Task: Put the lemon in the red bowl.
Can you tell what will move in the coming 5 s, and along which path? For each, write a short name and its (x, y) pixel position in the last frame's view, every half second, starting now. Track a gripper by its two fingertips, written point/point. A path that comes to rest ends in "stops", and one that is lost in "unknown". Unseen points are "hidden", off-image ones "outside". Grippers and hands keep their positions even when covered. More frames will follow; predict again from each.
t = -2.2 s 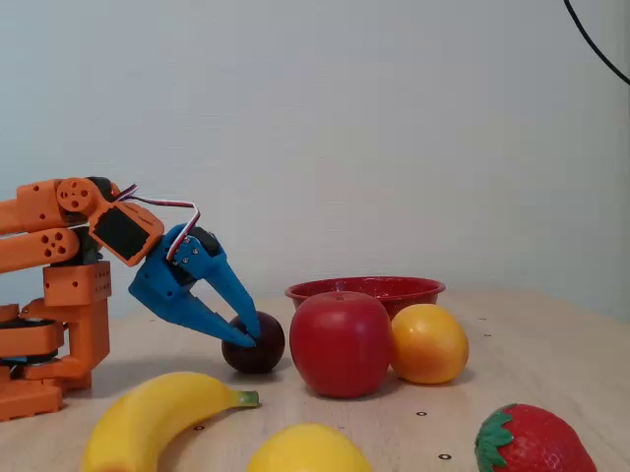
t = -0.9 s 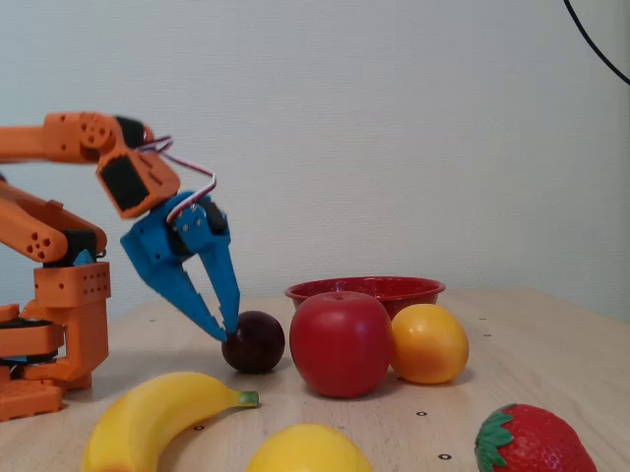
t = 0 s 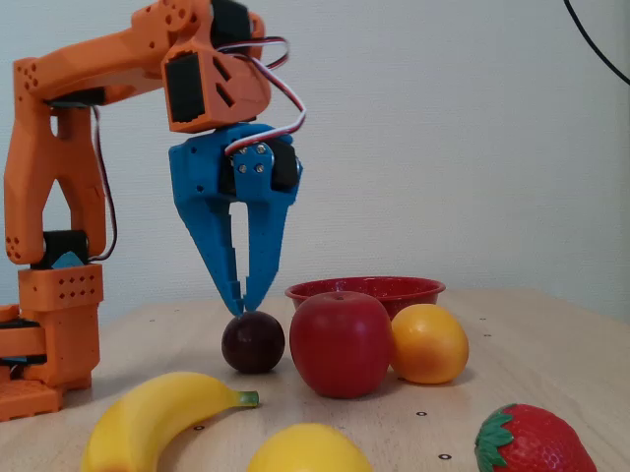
blue gripper: (239, 315)/(250, 312) (242, 359)/(258, 355) (206, 375)/(364, 339) (160, 438)/(414, 296) (161, 462)/(429, 364) (163, 470)/(442, 407) (183, 470)/(464, 424) (213, 470)/(493, 426) (218, 470)/(484, 432) (218, 470)/(442, 454) (218, 470)/(406, 470)

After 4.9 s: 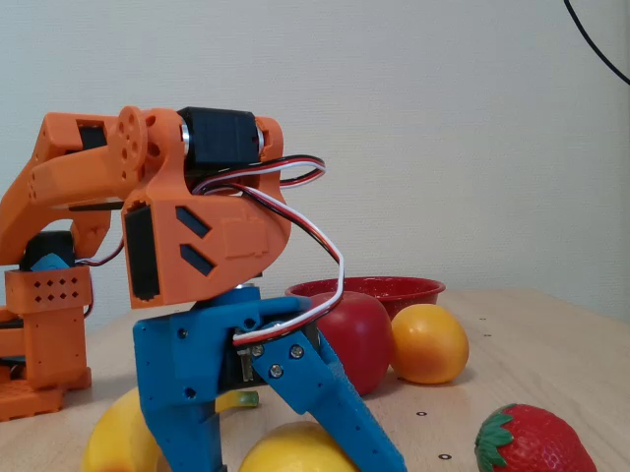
yellow lemon: (301, 461) (301, 461) (305, 459) (264, 448) (322, 269) (330, 192) (324, 205) (346, 246) (368, 287) (362, 306) (342, 309)
blue gripper: (218, 470)/(408, 470) (219, 470)/(401, 470) (227, 470)/(397, 470) (193, 470)/(346, 470) (278, 311)/(391, 283) (303, 223)/(381, 196) (300, 227)/(358, 202) (315, 254)/(362, 226) (330, 280)/(366, 251) (343, 259)/(363, 237) (337, 228)/(344, 218)

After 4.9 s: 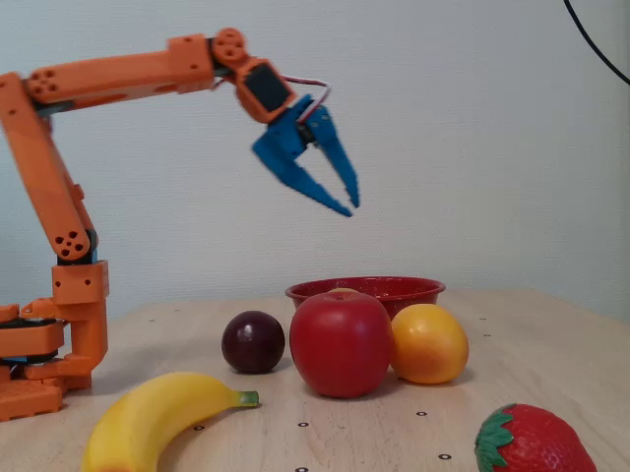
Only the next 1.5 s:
blue gripper: (350, 215)/(357, 206) (282, 276)/(289, 266) (262, 356)/(266, 346) (255, 347)/(260, 337)

